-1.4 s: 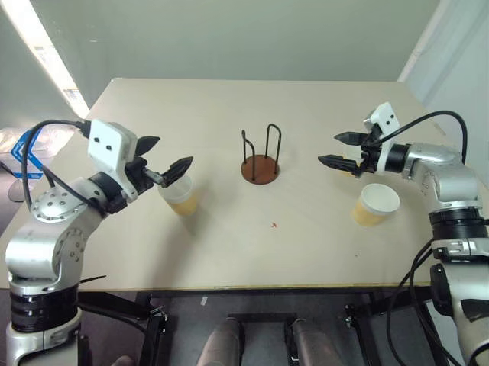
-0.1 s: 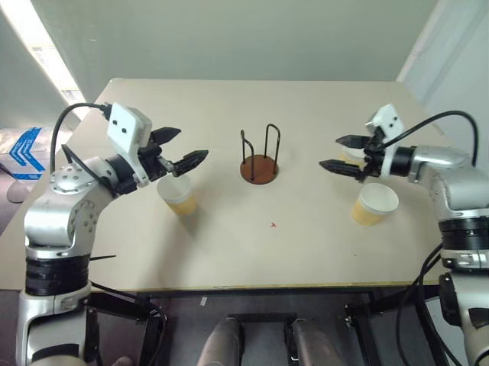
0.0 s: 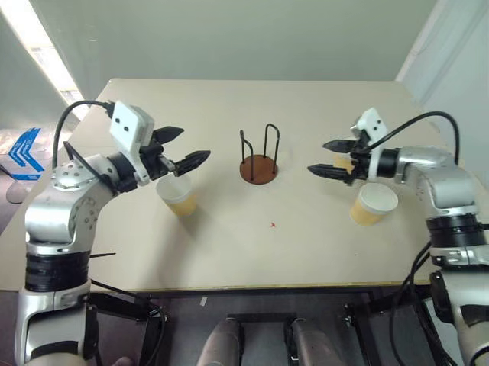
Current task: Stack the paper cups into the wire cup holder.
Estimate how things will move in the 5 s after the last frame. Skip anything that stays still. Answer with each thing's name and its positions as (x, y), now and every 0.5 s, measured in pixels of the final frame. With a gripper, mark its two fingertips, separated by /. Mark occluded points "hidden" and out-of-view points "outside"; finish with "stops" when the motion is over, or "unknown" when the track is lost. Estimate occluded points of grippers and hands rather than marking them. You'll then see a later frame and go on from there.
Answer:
wire cup holder with wooden base: (260, 158) (260, 158) (260, 158) (269, 166) (291, 185) (286, 209) (287, 216) (289, 217) stops
yellow and white paper cup: (374, 204) hidden hidden hidden (374, 204) (374, 204) (374, 204) (374, 204) (374, 204) (374, 204) (367, 187)
left gripper: (184, 130)/(211, 152) (188, 136)/(212, 161) (191, 143)/(212, 170) (198, 156)/(212, 186) (214, 170)/(221, 203) (232, 189)/(233, 224) (234, 194)/(234, 230) (234, 195)/(234, 231) (234, 190)/(234, 226) (229, 179)/(233, 214) (227, 178)/(231, 213)
right gripper: (322, 146)/(307, 168) (301, 144)/(288, 161) (280, 142)/(268, 155) (279, 150)/(274, 157) (301, 169)/(299, 173) (295, 192)/(294, 196) (296, 206)/(292, 224) (313, 205)/(309, 234) (334, 198)/(331, 233) (357, 197)/(353, 232) (360, 186)/(354, 212)

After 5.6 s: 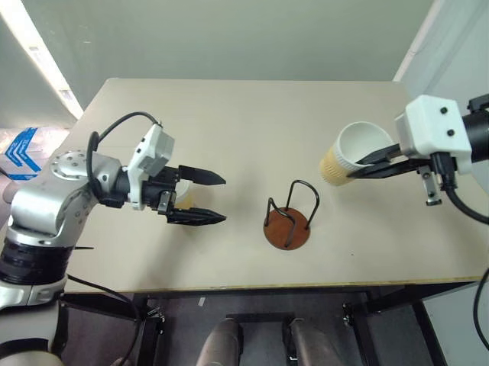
wire cup holder with wooden base: (290, 217) (290, 217) (290, 217) (290, 217) (290, 217) (290, 217) (290, 217) (290, 217) (290, 217) (295, 218) (303, 222)
yellow and white paper cup: (355, 153) (331, 170) (307, 188) (296, 210) (296, 212) (296, 212) (296, 212) (296, 212) (296, 212) (300, 213) (308, 217)
yellow and white paper cup: (177, 194) (177, 194) (177, 194) (177, 194) (175, 194) (173, 194) (172, 193) (182, 182) (235, 159) (276, 152) (300, 174)
yellow and white paper cup: hidden hidden (353, 156) (353, 156) (353, 156) (353, 156) (353, 156) (353, 156) (353, 156) (357, 158) (366, 159)
left gripper: (226, 182)/(226, 218) (227, 182)/(228, 218) (228, 182)/(229, 217) (227, 181)/(230, 216) (199, 179)/(206, 214) (170, 177)/(180, 212) (173, 186)/(180, 206) (184, 191)/(191, 198) (228, 164)/(238, 177) (267, 154)/(277, 171) (291, 172)/(297, 191)
right gripper: (355, 162)/(346, 176) (331, 181)/(326, 191) (308, 200)/(306, 207) (296, 187)/(311, 221) (306, 158)/(312, 192) (319, 129)/(312, 161) (321, 139)/(315, 172) (331, 150)/(330, 186) (361, 174)/(366, 211) (364, 162)/(370, 203) (382, 161)/(383, 202)

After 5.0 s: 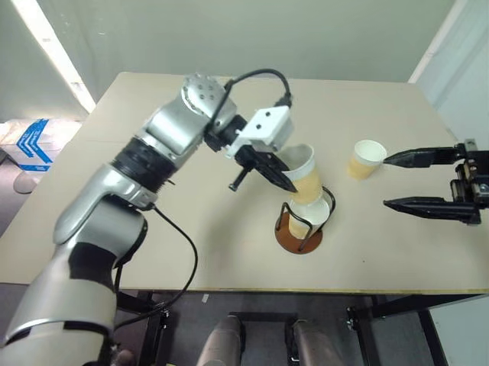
yellow and white paper cup: (300, 174) (305, 190) (306, 206) (306, 209) (305, 209) stops
yellow and white paper cup: (366, 159) (366, 159) (363, 158) (362, 158) (361, 157) (359, 155) (360, 149) (333, 146) (309, 175) (310, 187) (306, 199)
left gripper: (291, 172)/(297, 191) (300, 188)/(301, 208) (320, 148)/(305, 186) (276, 117)/(276, 158) (244, 135)/(253, 169) (237, 132)/(250, 165) (243, 150)/(252, 185) (249, 164)/(250, 201) stops
right gripper: (382, 161)/(383, 202) (386, 165)/(384, 206) (380, 146)/(370, 183) (368, 141)/(357, 171) (365, 145)/(359, 171) (359, 149)/(357, 169) (361, 154)/(359, 161) (345, 157)/(341, 166) (322, 185)/(319, 193) (321, 190)/(328, 203) (324, 154)/(332, 184)

